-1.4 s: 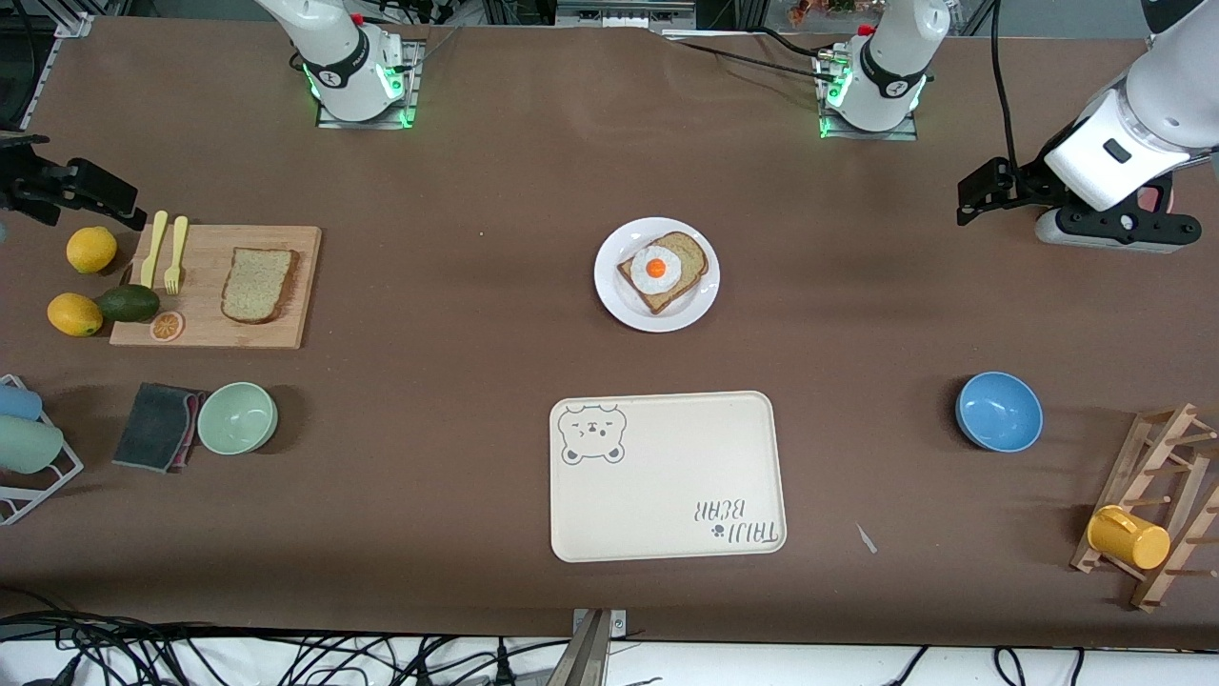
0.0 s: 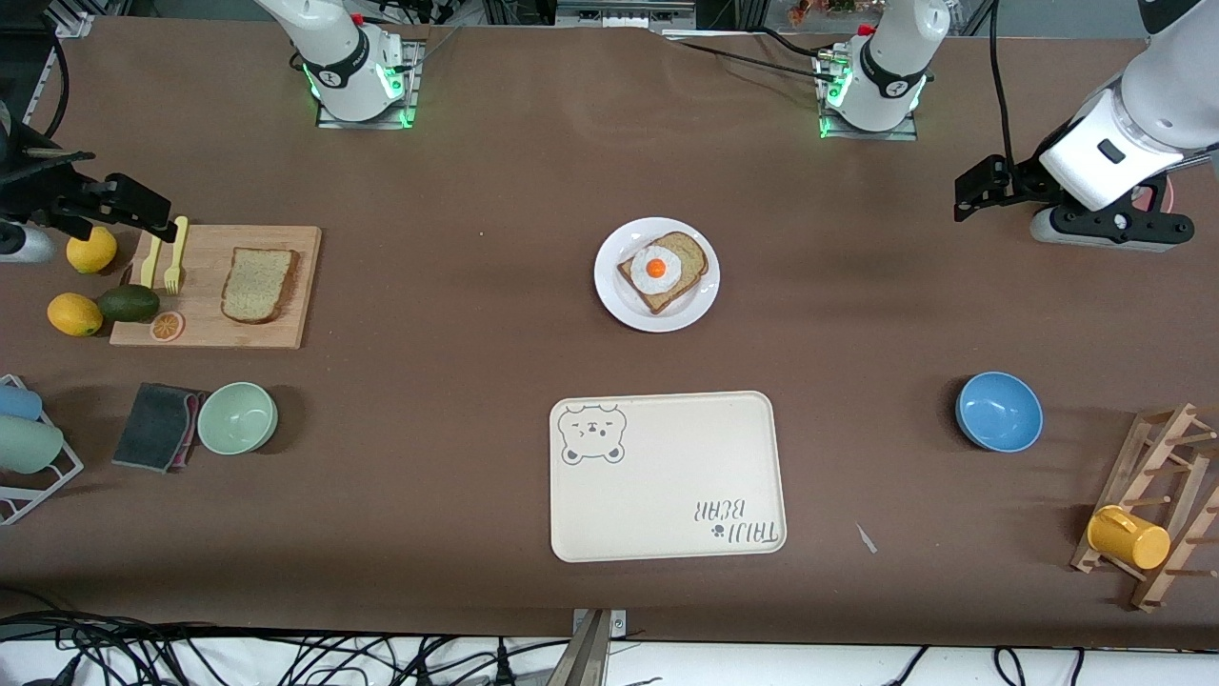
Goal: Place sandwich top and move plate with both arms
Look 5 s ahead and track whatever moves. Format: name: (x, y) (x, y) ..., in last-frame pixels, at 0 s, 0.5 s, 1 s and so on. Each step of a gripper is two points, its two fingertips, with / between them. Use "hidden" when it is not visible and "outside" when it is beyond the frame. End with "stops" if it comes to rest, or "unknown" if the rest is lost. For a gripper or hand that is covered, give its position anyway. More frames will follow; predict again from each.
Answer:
robot's right gripper: (94, 234)/(172, 235) (106, 237)/(183, 238) (153, 264)/(221, 270) (224, 269)/(283, 273) (235, 259)/(291, 267) (224, 267)/(275, 280) (238, 272)/(281, 283) (249, 279)/(286, 288) (252, 284)/(288, 293) (262, 287)/(284, 292) (267, 286)/(280, 288)

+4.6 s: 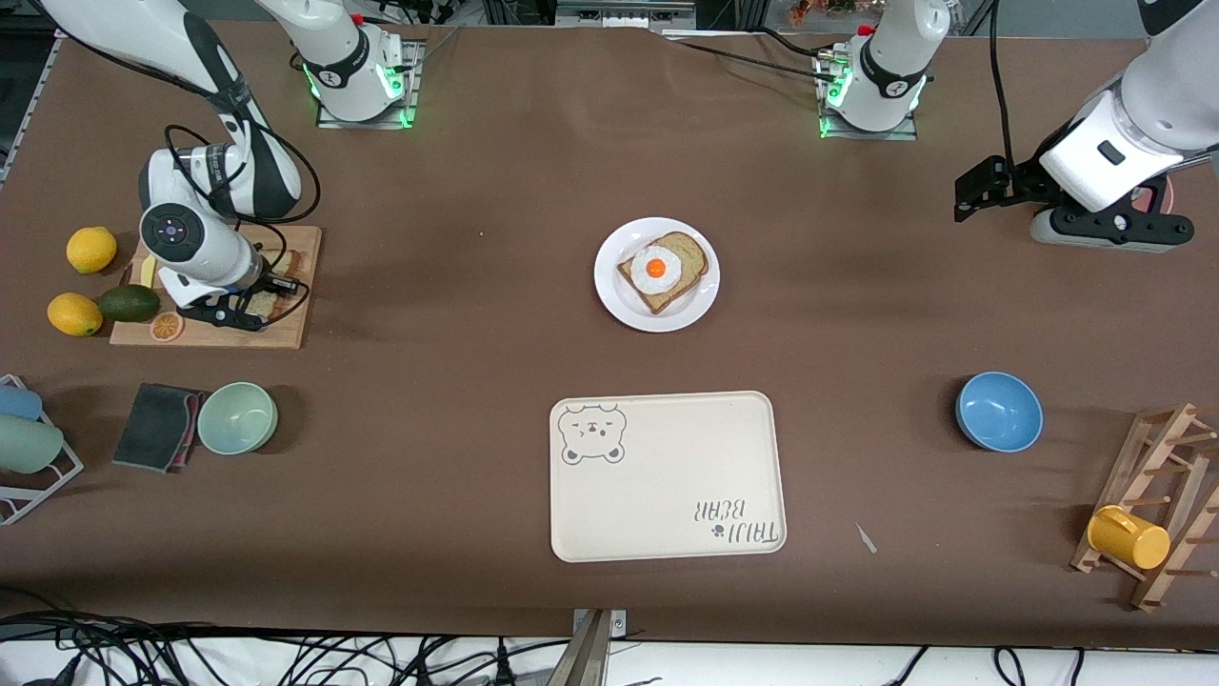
plain bread slice: (269, 284) (269, 284) (276, 284) (332, 286) (406, 289) (550, 283) (627, 286) (653, 282) (659, 275) stops
robot's right gripper: (263, 287)/(282, 292) (268, 286)/(280, 288) (282, 285)/(286, 286) (305, 275)/(310, 275) (400, 265)/(405, 265) (563, 255)/(567, 255) (649, 262)/(653, 262) (668, 271)/(672, 271) (673, 250)/(677, 251) (668, 253)/(674, 254) (643, 263)/(682, 270)

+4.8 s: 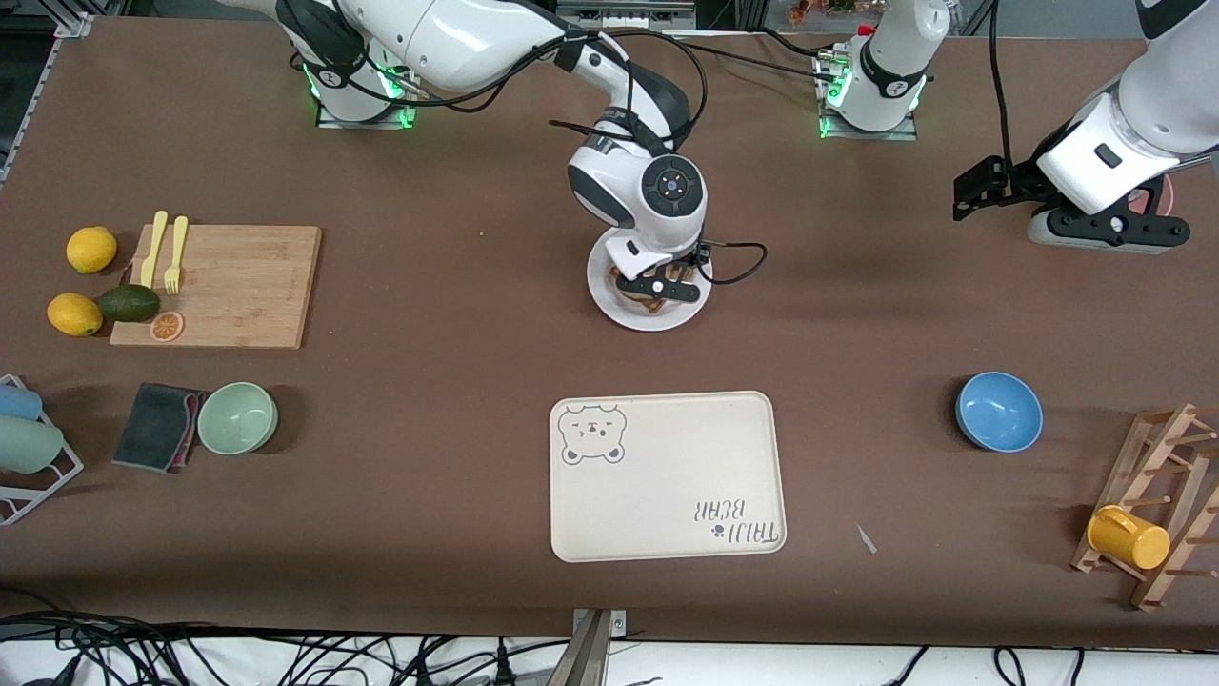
robot's left gripper: (958, 212)/(1030, 219) (958, 212)/(1030, 219) (958, 211)/(1031, 218) (891, 214)/(951, 225) (796, 242)/(838, 250) (768, 263)/(809, 274) (738, 316)/(769, 325) (726, 298)/(752, 314) (700, 289)/(721, 305) (698, 289)/(710, 300) (697, 289)/(704, 296)
robot's right gripper: (653, 260)/(676, 264) (631, 268)/(684, 279) (535, 308)/(593, 326) (414, 331)/(476, 352) (278, 298)/(345, 312) (135, 289)/(209, 284) (114, 265)/(185, 272) (110, 262)/(182, 269) (108, 255)/(180, 263) (114, 254)/(186, 262) (124, 252)/(196, 257)

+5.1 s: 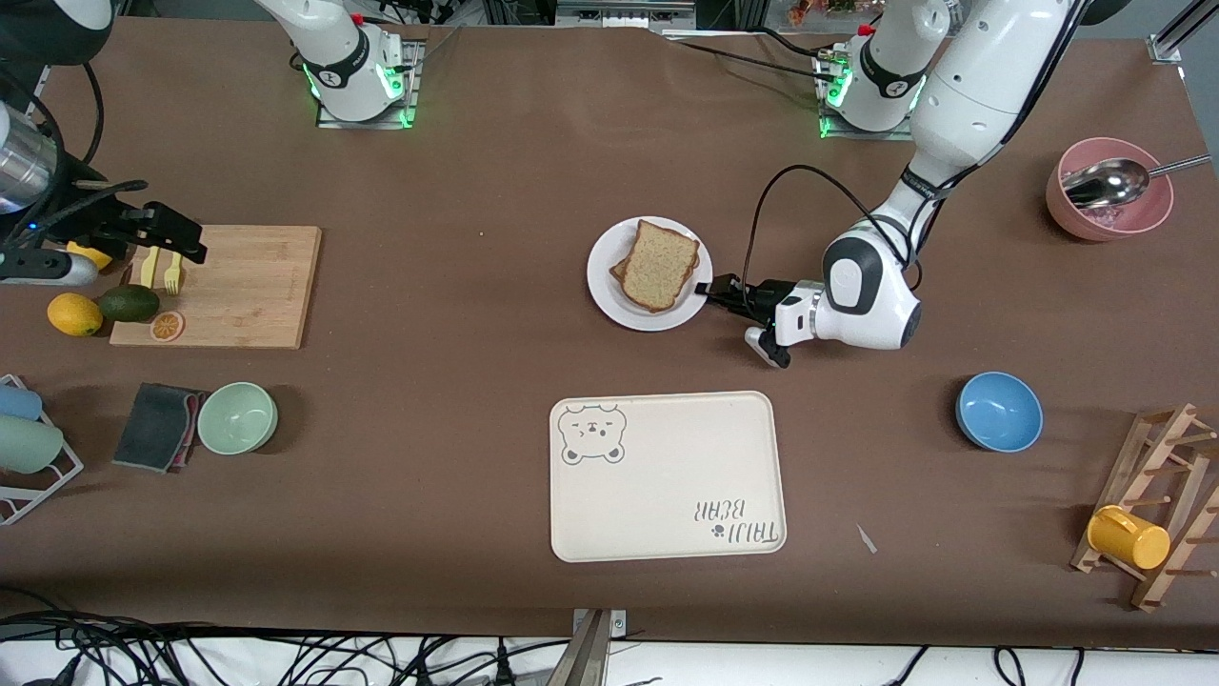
plain bread slice: (657, 265) (657, 265) (659, 270) (663, 304) (683, 360) (685, 405) (689, 446) (684, 468) stops
white plate: (649, 274) (649, 274) (651, 278) (654, 312) (674, 368) (675, 412) (683, 455) (680, 476) stops
bread slice with fried egg: (655, 271) (655, 271) (655, 274) (658, 306) (676, 361) (677, 403) (683, 444) (678, 465) stops
robot's left gripper: (696, 288)/(703, 295) (697, 289)/(698, 290) (698, 291)/(699, 293) (707, 316)/(708, 317) (732, 369)/(733, 370) (734, 407)/(735, 407) (743, 441)/(744, 441) (735, 458)/(736, 458) (720, 455)/(721, 454) (724, 458)/(731, 457) (739, 464)/(749, 465)
robot's right gripper: (127, 253)/(200, 257) (135, 254)/(208, 257) (137, 257)/(209, 260) (137, 258)/(211, 259) (136, 252)/(211, 253) (136, 248)/(210, 249) (131, 248)/(206, 249) (124, 243)/(201, 244) (140, 238)/(217, 237) (124, 238)/(201, 238) (125, 237)/(202, 238)

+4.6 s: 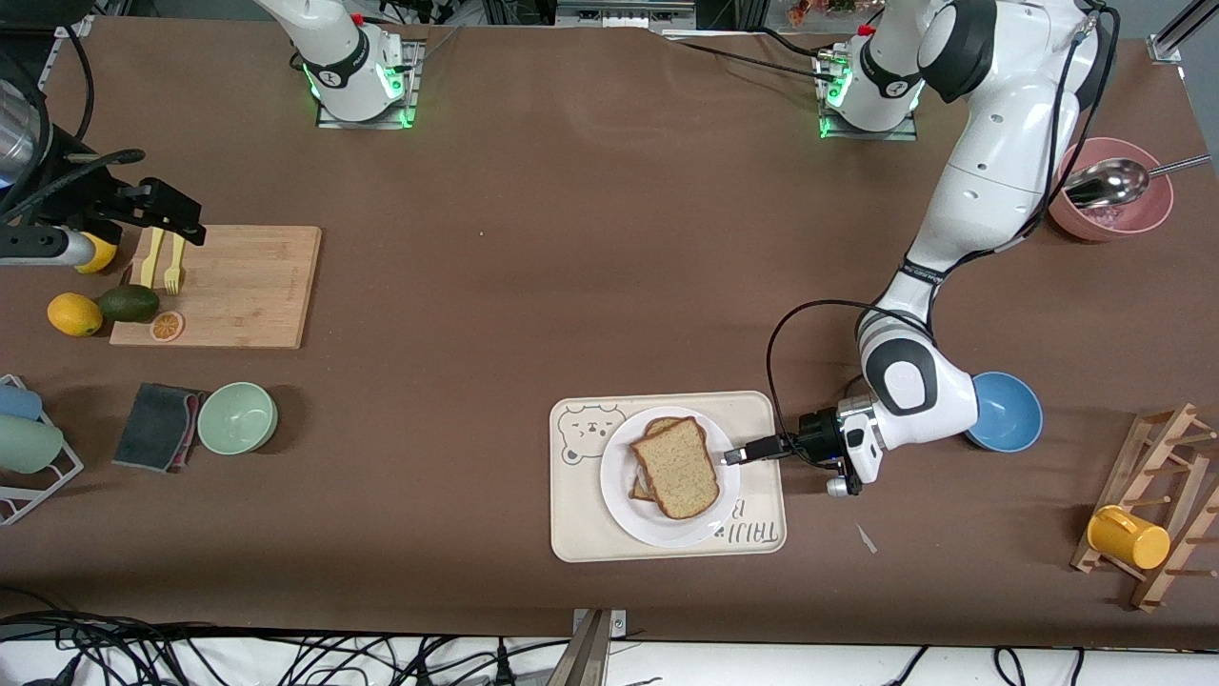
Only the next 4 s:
robot's left gripper: (726, 459)/(736, 458) (746, 467)/(755, 468) (784, 459)/(796, 462) (837, 427)/(861, 430) (878, 389)/(935, 397) (949, 316)/(1020, 320) (1005, 277)/(1082, 275) (975, 249)/(1048, 245) (980, 243)/(1053, 242)

